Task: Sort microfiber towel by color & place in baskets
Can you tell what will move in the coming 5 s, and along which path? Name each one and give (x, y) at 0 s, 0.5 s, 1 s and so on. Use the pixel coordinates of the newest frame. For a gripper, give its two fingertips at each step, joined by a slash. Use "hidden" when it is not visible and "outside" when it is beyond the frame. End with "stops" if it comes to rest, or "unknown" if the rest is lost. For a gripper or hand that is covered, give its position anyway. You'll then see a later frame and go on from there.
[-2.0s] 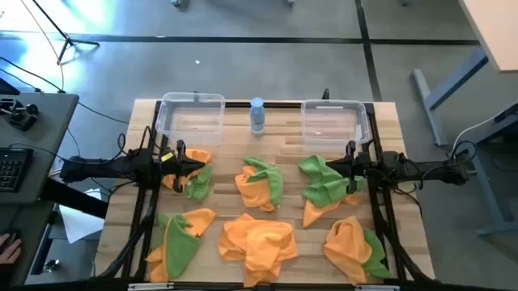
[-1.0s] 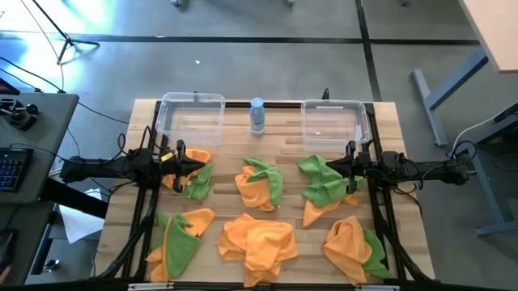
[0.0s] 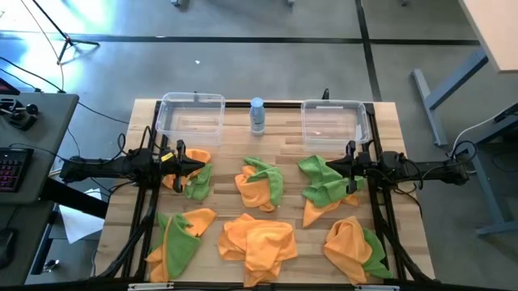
robot's right gripper: (326, 164)/(326, 164) (326, 164)/(326, 164) (326, 163)/(326, 163) (334, 152)/(334, 152) (330, 151)/(330, 151) (337, 177)/(337, 177) (333, 189)/(343, 189) (325, 190)/(341, 190) (325, 187)/(340, 185) (332, 186)/(333, 186) (336, 172)/(336, 172)

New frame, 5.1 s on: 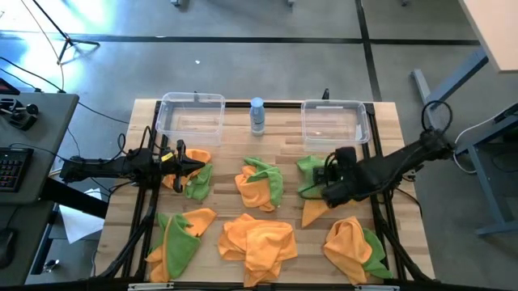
green microfiber towel: (318, 176) (315, 132) (348, 95) (332, 123) (329, 129) stops
robot's left gripper: (205, 165)/(205, 165) (205, 165)/(205, 165) (205, 165)/(205, 165) (205, 165)/(205, 165) (205, 165)/(205, 165) (205, 165)/(205, 165) (205, 165)/(205, 165) (204, 164)/(204, 164) (200, 155)/(200, 155) (210, 151)/(210, 151) (195, 163)/(195, 163)
robot's right gripper: (330, 165)/(330, 165) (335, 103)/(335, 103) (359, 68)/(360, 68) (346, 106)/(346, 106) (334, 120)/(334, 120) (333, 119)/(340, 119) (337, 127)/(342, 127) (324, 154)/(324, 154) (319, 176)/(319, 176) (315, 181)/(315, 181) (324, 174)/(324, 174)

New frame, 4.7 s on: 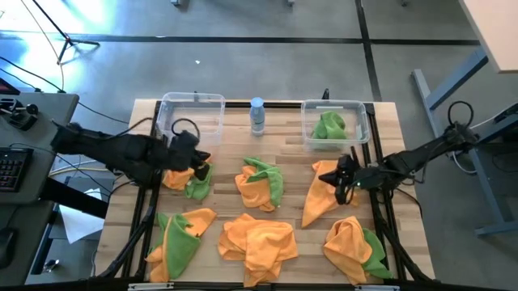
orange microfiber towel: (185, 168) (185, 168) (185, 168) (185, 169) (185, 170) (191, 137) (194, 111) (192, 107) (198, 115) (197, 119) (196, 123)
robot's left gripper: (210, 155)/(210, 155) (190, 164)/(190, 164) (184, 158)/(193, 162) (181, 163)/(191, 166) (185, 168)/(185, 168) (192, 147)/(192, 147) (178, 103)/(178, 103) (187, 98)/(187, 98) (193, 106)/(194, 107) (189, 107)/(195, 110) (184, 113)/(191, 115)
robot's right gripper: (319, 177)/(319, 177) (324, 175)/(324, 175) (325, 181)/(325, 181) (325, 181)/(325, 181) (325, 176)/(325, 176) (325, 174)/(325, 174) (325, 170)/(325, 170) (325, 164)/(325, 164) (326, 160)/(326, 160) stops

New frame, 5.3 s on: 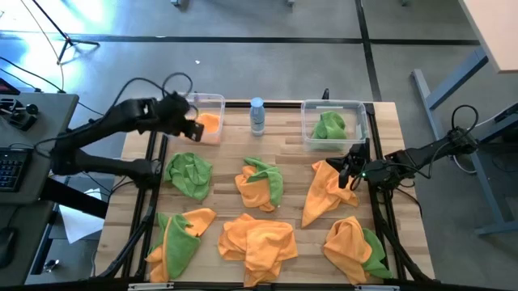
orange microfiber towel: (330, 190) (330, 190) (330, 190) (330, 190) (330, 190) (330, 189) (330, 188) (330, 186) (315, 173) (289, 152) (258, 159)
robot's left gripper: (193, 127)/(198, 129) (210, 161)/(210, 161) (219, 180)/(219, 180) (215, 181)/(215, 181) (205, 178)/(205, 178) (204, 177)/(204, 177) (206, 179)/(206, 179) (215, 172)/(215, 172) (227, 168)/(227, 169) (236, 146)/(238, 157) (258, 144)/(260, 159)
robot's right gripper: (326, 160)/(326, 160) (326, 160)/(326, 160) (324, 164)/(324, 164) (316, 166)/(316, 166) (316, 171)/(316, 171) (335, 188)/(336, 187) (329, 192)/(339, 188) (330, 194)/(337, 190) (328, 177)/(329, 177) (299, 154)/(299, 154) (267, 157)/(267, 156)

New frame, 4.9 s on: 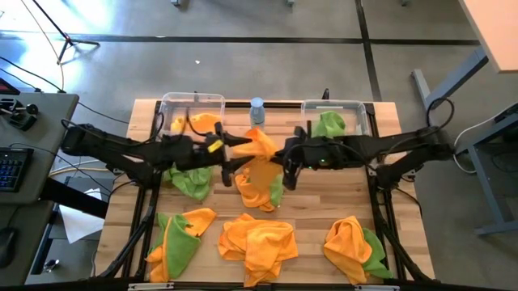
orange microfiber towel: (258, 158) (256, 162) (245, 155) (228, 140) (189, 103) (189, 111) (193, 118) (193, 118) (191, 112) (189, 112) (193, 116)
robot's left gripper: (253, 141)/(256, 156) (264, 148)/(266, 162) (264, 153)/(264, 157) (245, 137)/(245, 138) (194, 91)/(195, 91) (194, 100)/(194, 100) (199, 111)/(200, 111) (196, 110)/(202, 111) (191, 98)/(199, 99) (187, 105)/(195, 107) (191, 107)/(198, 109)
robot's right gripper: (270, 157)/(270, 157) (261, 156)/(262, 156) (261, 157)/(262, 154) (280, 151)/(284, 144) (297, 159)/(303, 154) stops

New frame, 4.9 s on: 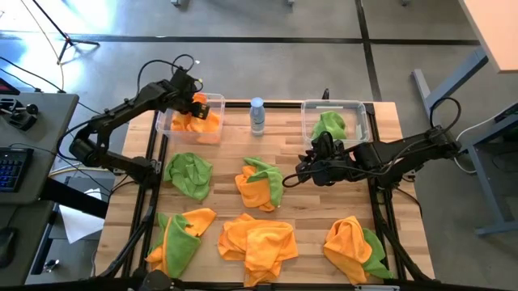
green microfiber towel: (268, 178) (268, 178) (268, 178) (268, 178) (268, 178) (267, 178) (266, 177) (269, 166) (271, 157) (282, 145) (328, 115)
orange microfiber towel: (255, 189) (255, 189) (255, 189) (255, 189) (255, 189) (255, 189) (255, 189) (259, 183) (257, 177) (255, 185) (255, 185)
robot's left gripper: (194, 108)/(201, 111) (191, 107)/(199, 108) (193, 101)/(200, 103) (206, 125)/(206, 125) (207, 151)/(207, 151) (209, 153)/(209, 153) (209, 153)/(209, 153) (209, 153)/(209, 153) (209, 154)/(209, 154) (209, 154)/(209, 154) (213, 154)/(213, 154)
robot's right gripper: (300, 156)/(306, 153) (300, 154)/(306, 151) (298, 156)/(304, 153) (283, 166)/(289, 161) (266, 172)/(271, 166) (267, 179)/(270, 172) (269, 177)/(269, 176) (272, 154)/(272, 154) (272, 141)/(272, 141) (292, 117)/(292, 117) (351, 73)/(351, 73)

